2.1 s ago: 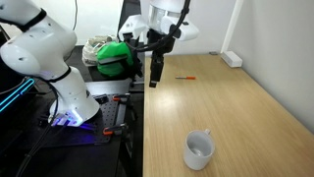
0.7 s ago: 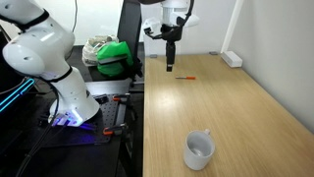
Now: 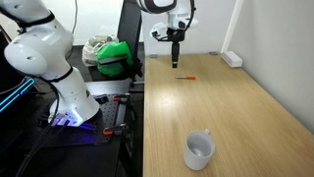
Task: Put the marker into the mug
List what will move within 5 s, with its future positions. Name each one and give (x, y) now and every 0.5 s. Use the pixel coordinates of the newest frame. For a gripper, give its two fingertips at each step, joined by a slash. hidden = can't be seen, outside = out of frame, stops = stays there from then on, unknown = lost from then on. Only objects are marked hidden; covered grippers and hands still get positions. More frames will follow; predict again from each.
gripper: (175, 67)/(175, 59) (178, 68)/(178, 61) (181, 68)/(180, 61) (181, 69)/(180, 61) (181, 69)/(180, 61) (182, 70)/(181, 63) (181, 73)/(180, 66) (186, 77)/(184, 70) (188, 79)/(186, 72) (189, 79)/(188, 76) (189, 78)/(189, 77)

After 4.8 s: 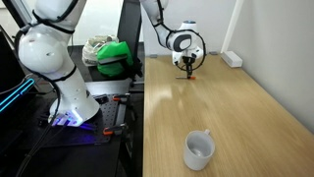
marker with orange cap: (186, 78) (188, 77) (192, 74) (198, 71) (203, 72) (202, 74) (200, 76) (195, 77) (193, 80) (194, 83) (200, 90)
gripper: (189, 78)/(189, 77) (190, 78)/(190, 77) (195, 74)/(194, 73) (202, 70)/(202, 70) (206, 71)/(207, 71) (203, 74)/(204, 74) (201, 75)/(203, 75) (194, 75)/(197, 76) (192, 80)/(196, 81) (192, 81)/(196, 82) (196, 89)/(200, 89)

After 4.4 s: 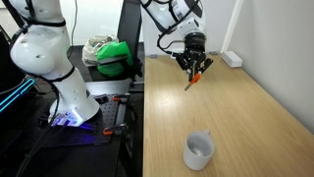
marker with orange cap: (193, 82) (199, 89) (204, 96) (208, 106) (207, 121) (207, 130) (205, 141) (201, 151) stops
gripper: (192, 81)/(196, 82) (194, 87)/(198, 88) (202, 93)/(206, 94) (206, 105)/(212, 106) (204, 121)/(209, 122) (204, 130)/(209, 131) (202, 133)/(215, 137) (197, 115)/(229, 123) (202, 94)/(237, 97) (216, 88)/(241, 84) (225, 81)/(239, 72)

